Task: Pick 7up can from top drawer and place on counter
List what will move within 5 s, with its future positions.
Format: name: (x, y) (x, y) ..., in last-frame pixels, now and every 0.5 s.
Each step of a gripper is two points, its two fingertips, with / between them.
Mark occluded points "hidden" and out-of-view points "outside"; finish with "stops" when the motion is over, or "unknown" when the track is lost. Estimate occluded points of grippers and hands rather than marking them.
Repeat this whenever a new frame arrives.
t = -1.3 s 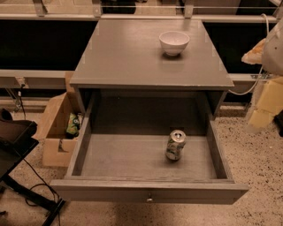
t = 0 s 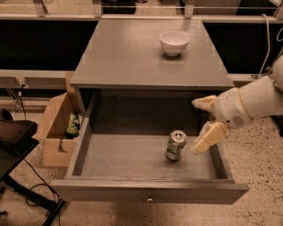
7up can: (176, 145) (176, 145) (176, 145) (176, 145) (176, 145) (174, 147) (168, 152) (168, 152) (175, 133) (183, 104) (181, 85)
robot gripper: (193, 152)/(192, 102) (173, 159)/(176, 113) (168, 155)/(175, 111) (170, 150)/(178, 109) (167, 155)/(174, 114) (162, 157)/(167, 125) (157, 154)/(161, 133) (158, 152)/(160, 135) (163, 132)/(165, 116) (169, 101)/(170, 86) (166, 77)/(167, 67)

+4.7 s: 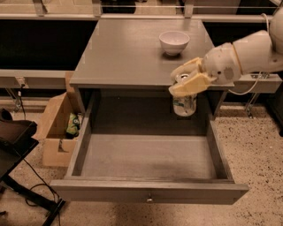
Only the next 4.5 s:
7up can: (184, 95) (186, 77) (201, 51) (197, 53) (193, 56) (187, 62) (185, 63) stops
robot gripper: (170, 90)/(171, 76) (172, 68)/(172, 59) (187, 39)/(187, 35) (184, 41)/(184, 37) (181, 43)/(181, 39) (176, 51)/(177, 46) (174, 53)/(175, 47) (172, 54)/(175, 46) (170, 56)/(174, 43) (174, 53)/(182, 37)

